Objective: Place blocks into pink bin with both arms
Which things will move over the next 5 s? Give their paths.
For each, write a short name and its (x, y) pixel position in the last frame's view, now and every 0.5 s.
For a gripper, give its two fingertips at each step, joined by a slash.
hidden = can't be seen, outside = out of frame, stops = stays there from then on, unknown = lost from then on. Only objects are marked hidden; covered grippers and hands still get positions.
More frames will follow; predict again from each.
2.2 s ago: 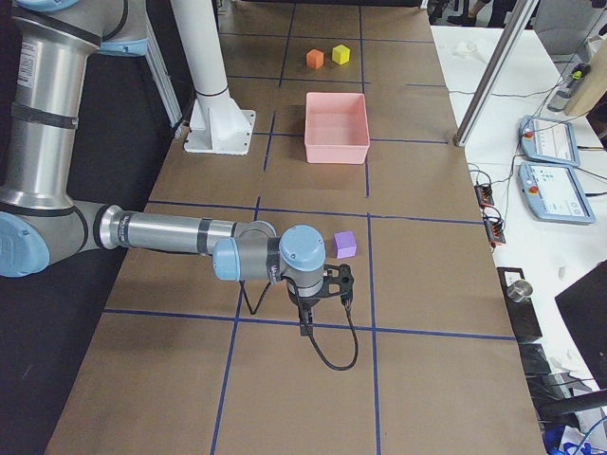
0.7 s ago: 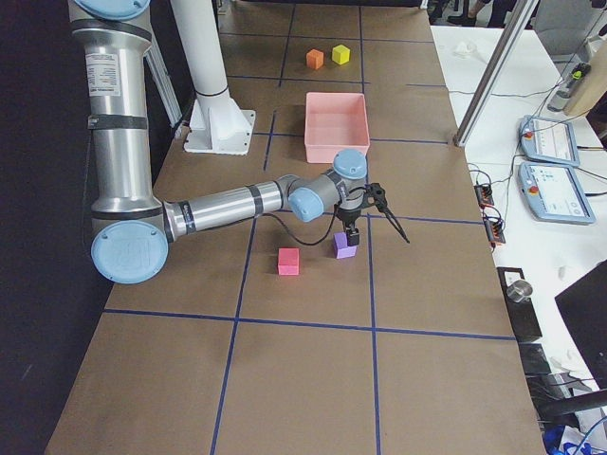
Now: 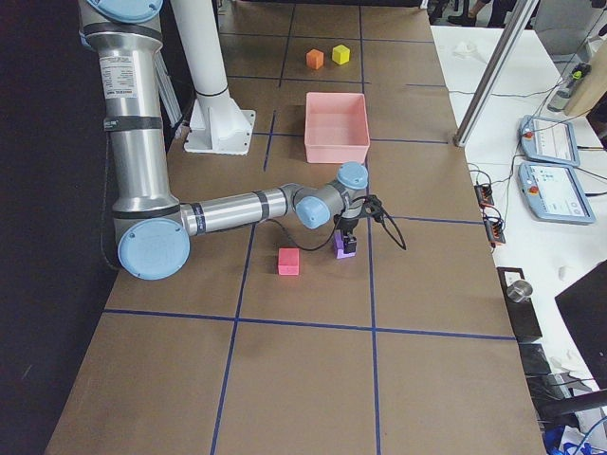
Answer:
purple block: (345, 245) (351, 227) (357, 210) (350, 180) (337, 142) (325, 125) (318, 138) stops
robot's left gripper: outside outside outside outside outside outside outside/(342, 5) (350, 28)/(340, 34) (349, 41)/(338, 47) (346, 46)/(335, 52) (345, 52)/(335, 58)
robot's right gripper: (338, 229)/(346, 251) (336, 235)/(343, 254) (346, 216)/(351, 230) (359, 156)/(360, 169) (345, 116)/(342, 126) (327, 111)/(322, 125) (328, 109)/(325, 125) (337, 119)/(338, 136) (339, 125)/(341, 143) stops

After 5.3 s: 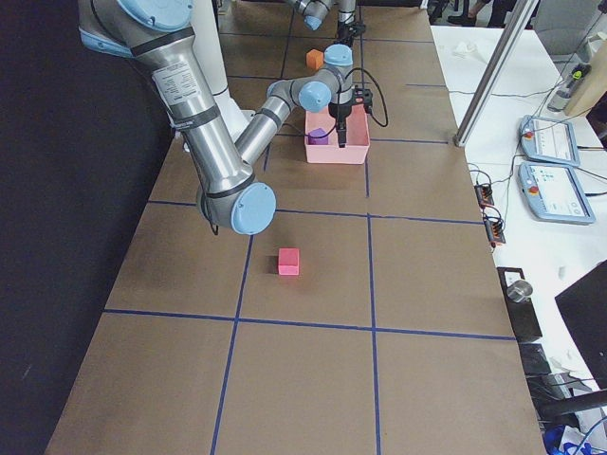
pinkish-red block: (288, 262) (288, 262) (288, 262) (288, 262) (288, 262) (288, 262) (288, 262) (288, 262) (288, 262) (307, 218) (322, 182)
yellow block: hidden hidden hidden (342, 74) (333, 106) (330, 117) stops
robot's left gripper: (346, 56)/(339, 60) (353, 55)/(348, 59) (358, 51)/(355, 55) (341, 75)/(340, 81) (335, 81)/(335, 91) (334, 81)/(335, 91) (335, 81)/(335, 91) (334, 81)/(335, 91) (334, 81)/(334, 91) (332, 76)/(330, 86) (327, 59)/(318, 70)
robot's right gripper: (340, 129)/(342, 147) (344, 138)/(349, 157) (336, 175)/(345, 195) (310, 217)/(321, 240) (303, 246)/(309, 272) (302, 248)/(303, 274) (294, 248)/(296, 272) (291, 247)/(293, 271) (286, 252)/(290, 273) (298, 228)/(301, 243) (324, 164)/(325, 177)

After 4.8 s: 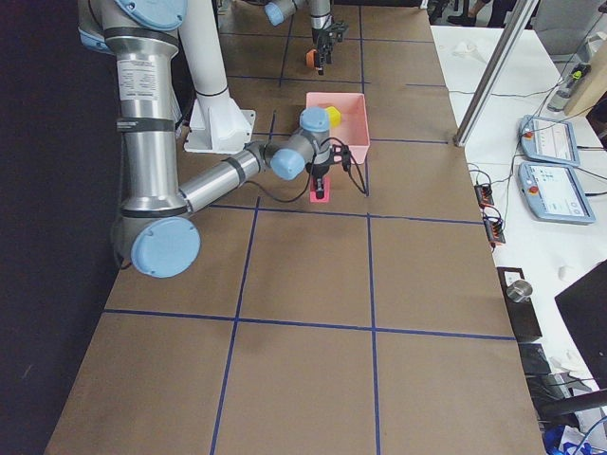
pinkish-red block: (320, 189) (326, 167) (332, 146) (339, 125) stops
robot's left gripper: (329, 65)/(322, 76) (321, 48)/(311, 58) (317, 41)/(306, 50) (319, 51)/(309, 59) (322, 46)/(313, 54) (325, 46)/(316, 54) (324, 51)/(316, 59) (319, 56)/(310, 64) (314, 61)/(308, 66) (319, 55)/(314, 59) (336, 54)/(333, 59)
robot's right gripper: (317, 187)/(318, 201) (328, 128)/(327, 140) (332, 108)/(330, 120) (333, 104)/(330, 119) (333, 106)/(329, 121) (332, 110)/(328, 125) (331, 113)/(327, 128) (331, 114)/(327, 129) (331, 113)/(328, 128) (338, 111)/(336, 127) (340, 125)/(343, 143)

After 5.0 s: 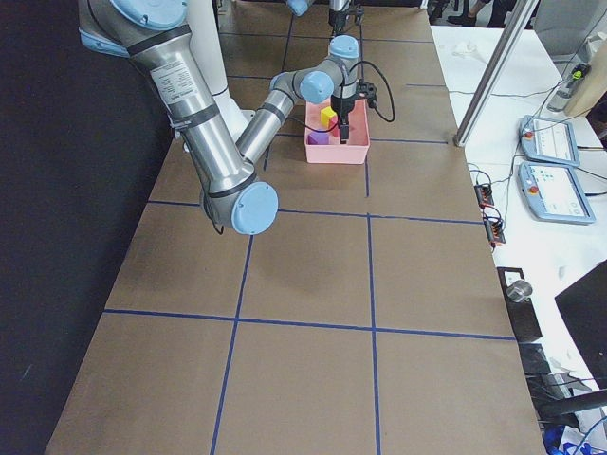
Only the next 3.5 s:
robot's left gripper: (336, 54)/(333, 59) (339, 83)/(339, 89) (339, 110)/(340, 118) (342, 87)/(340, 99) (352, 48)/(344, 57) (356, 7)/(348, 15) outside outside
robot's right gripper: (340, 125)/(343, 143) (343, 150)/(350, 170) (340, 170)/(350, 191) (335, 189)/(346, 212) (318, 229)/(331, 255) (300, 261)/(309, 292) (297, 270)/(303, 302) (297, 270)/(304, 303)

